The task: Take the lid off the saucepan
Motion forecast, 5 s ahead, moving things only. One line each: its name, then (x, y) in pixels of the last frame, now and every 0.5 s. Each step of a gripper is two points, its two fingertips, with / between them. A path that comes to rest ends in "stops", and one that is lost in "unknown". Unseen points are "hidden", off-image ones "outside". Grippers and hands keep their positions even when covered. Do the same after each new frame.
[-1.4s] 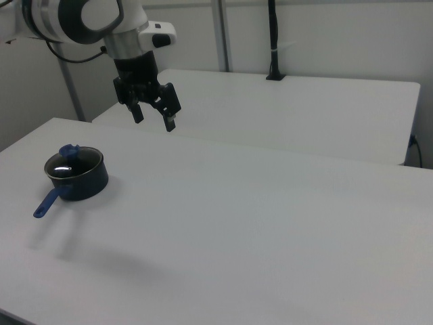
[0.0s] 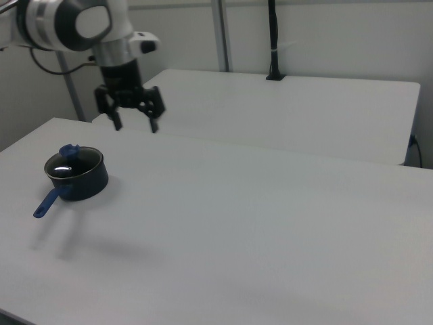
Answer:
glass lid with blue knob: (74, 162) (74, 162) (74, 162) (74, 162) (74, 162) (73, 161) (79, 164) (115, 182) (150, 199) (182, 215) (191, 224)
gripper: (157, 132)/(124, 130) (100, 134)/(77, 129) (88, 142)/(69, 133) (89, 142)/(70, 134) (83, 148)/(64, 142) (79, 157)/(60, 152) (76, 157)/(63, 153) (77, 147)/(63, 144) (135, 160)/(117, 158) (194, 209)/(173, 207) (230, 238)/(207, 235)

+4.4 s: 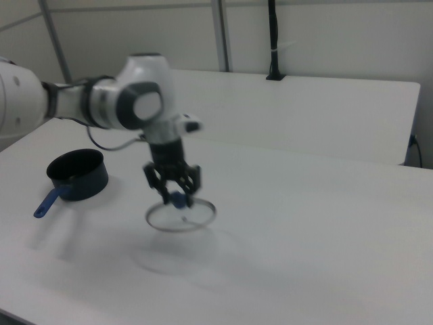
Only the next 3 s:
glass lid with blue knob: (181, 214) (189, 223) (198, 232) (205, 239) stops
gripper: (187, 203)/(166, 201) (231, 236)/(207, 233) (216, 235)/(194, 232) (217, 214)/(189, 207) (183, 150)/(158, 142) (164, 130)/(141, 121) (163, 126)/(134, 121)

